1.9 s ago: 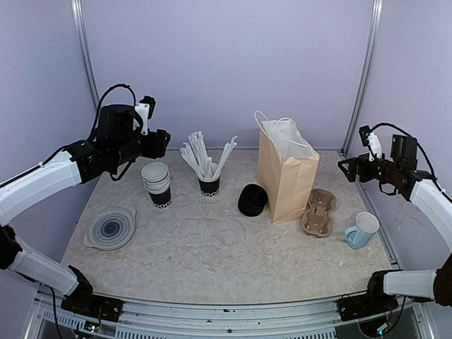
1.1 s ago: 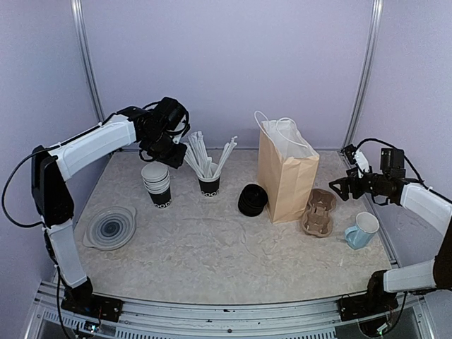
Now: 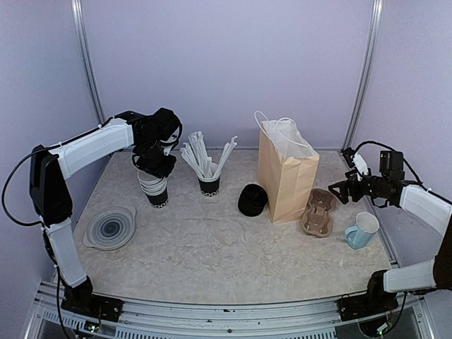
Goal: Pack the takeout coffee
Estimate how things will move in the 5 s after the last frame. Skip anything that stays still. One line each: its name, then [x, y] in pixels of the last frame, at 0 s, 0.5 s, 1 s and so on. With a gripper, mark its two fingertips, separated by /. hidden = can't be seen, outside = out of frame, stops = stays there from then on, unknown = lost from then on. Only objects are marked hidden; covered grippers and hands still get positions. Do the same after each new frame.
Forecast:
black and white paper cup: [152, 179] [151, 180] [150, 179] [146, 173] [143, 167] [139, 165] [137, 159] [130, 155] [158, 141] [208, 212] [217, 226]
stack of paper cups: [155, 187] [153, 189] [152, 189] [149, 182] [146, 175] [142, 179] [141, 182] [133, 183] [131, 183] hidden hidden
robot's left gripper: [161, 175]/[163, 176] [160, 175]/[162, 176] [159, 175]/[160, 175] [156, 167]/[157, 168] [150, 157]/[150, 157] [150, 153]/[150, 154] [149, 152]/[149, 152] [141, 150]/[142, 151] [166, 135]/[167, 136] [215, 212]/[215, 212] [236, 240]/[236, 241]
robot's right gripper: [329, 188]/[346, 175] [329, 188]/[346, 175] [329, 188]/[346, 175] [330, 184]/[345, 172] [326, 165]/[332, 150] [323, 168]/[328, 154] [320, 170]/[325, 155] [320, 170]/[325, 156] [321, 174]/[325, 160] [298, 193]/[300, 188] [295, 176]/[299, 171]

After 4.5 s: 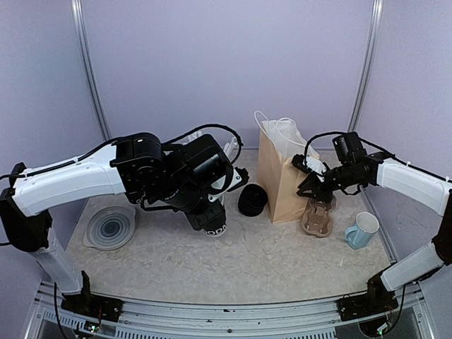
black and white paper cup: [212, 218] [218, 227] [224, 237] stops
black cup lid: [254, 195] [254, 195] [254, 195] [254, 195] [254, 195] [254, 195] [253, 194] [250, 187] [237, 169] [236, 167] [238, 171]
brown paper bag: [286, 172] [283, 167] [280, 162] stops
robot's left gripper: [215, 212]/[215, 212] [236, 240]/[236, 241] [233, 244]/[233, 244] [224, 231]/[231, 245] [183, 174]/[212, 194] [173, 163]/[200, 171] [174, 163]/[200, 171] [176, 170]/[202, 182] [192, 154]/[217, 178] [223, 160]/[243, 191] [230, 159]/[247, 185]
robot's right gripper: [298, 193]/[300, 188] [295, 176]/[299, 171] [285, 197]/[288, 184] [265, 202]/[268, 188] [258, 207]/[260, 194] [255, 211]/[257, 201] [253, 207]/[254, 203] [251, 202]/[251, 200] [242, 178]/[242, 176] stops

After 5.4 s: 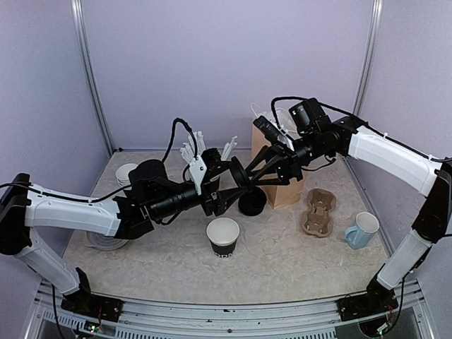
black and white paper cup: [223, 237] [223, 237] [223, 237] [223, 237] [223, 237] [226, 235] [233, 232] stops
black cup lid: [239, 174] [225, 199] [216, 218] [218, 224] [219, 227] [222, 226] [229, 224] stops
robot's left gripper: [231, 164]/[246, 187] [223, 161]/[240, 177] [202, 212]/[219, 227] [209, 216]/[226, 231] [209, 218]/[226, 233] [213, 216]/[229, 232] [220, 215]/[236, 231] [222, 213]/[238, 229] [218, 211]/[235, 227] [223, 214]/[239, 229] [222, 211]/[243, 232]
robot's right gripper: [253, 181]/[247, 174] [276, 210]/[277, 202] [273, 211]/[274, 203] [268, 216]/[269, 208] [268, 218]/[269, 209] [268, 218]/[268, 210] [268, 222]/[268, 214] [262, 228]/[263, 223] [255, 227]/[256, 222] [252, 227]/[253, 223] [250, 228]/[251, 224]

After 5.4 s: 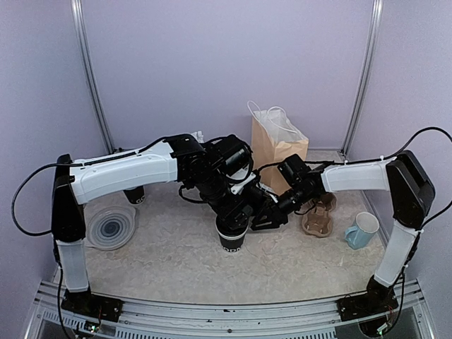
robot's left gripper: [223, 204]/[245, 225] [213, 192]/[235, 203] [217, 200]/[236, 206] [221, 211]/[235, 216] [222, 214]/[235, 220] [223, 215]/[237, 222] [219, 216]/[233, 222] [221, 218]/[235, 224] [214, 215]/[232, 223] [209, 203]/[230, 216] [181, 171]/[209, 178]
robot's right gripper: [252, 229]/[253, 224] [257, 225]/[257, 220] [254, 238]/[254, 234] [251, 236]/[251, 233] [251, 236]/[251, 232] [249, 235]/[250, 230] [246, 234]/[247, 230] [245, 234]/[247, 229] [246, 231]/[248, 225] [253, 220]/[252, 206] [233, 231]/[228, 208]

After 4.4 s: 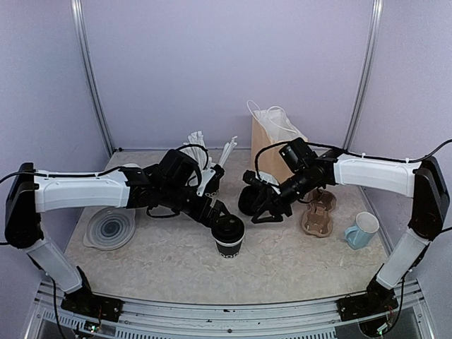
robot's left gripper: [209, 206]/[230, 218] [183, 173]/[211, 181] [169, 175]/[197, 179] [168, 176]/[196, 179] [170, 176]/[197, 179] [171, 177]/[197, 180] [171, 177]/[198, 180] [172, 180]/[198, 183] [174, 182]/[200, 186] [180, 199]/[201, 200] [181, 201]/[203, 202]
robot's right gripper: [253, 222]/[253, 210] [235, 227]/[230, 205] [231, 234]/[226, 213] [230, 235]/[226, 216] [233, 231]/[229, 212] [233, 236]/[230, 218] [232, 236]/[229, 219] [231, 235]/[228, 218] stops

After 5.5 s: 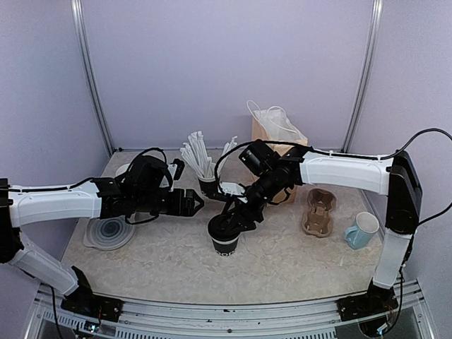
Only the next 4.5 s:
robot's left gripper: [181, 202]/[203, 203] [179, 203]/[201, 203] [179, 204]/[201, 205] [186, 208]/[206, 208] [206, 223]/[222, 222] [216, 225]/[230, 224] [218, 226]/[231, 226] [219, 227]/[231, 226] [219, 226]/[230, 225] [212, 224]/[228, 225]
robot's right gripper: [226, 233]/[224, 216] [226, 233]/[224, 216] [228, 234]/[226, 217] [229, 234]/[227, 217] [229, 234]/[228, 216] [232, 235]/[231, 212] [249, 228]/[252, 219] [244, 229]/[247, 226] [241, 224]/[242, 224] [240, 223]/[243, 221]

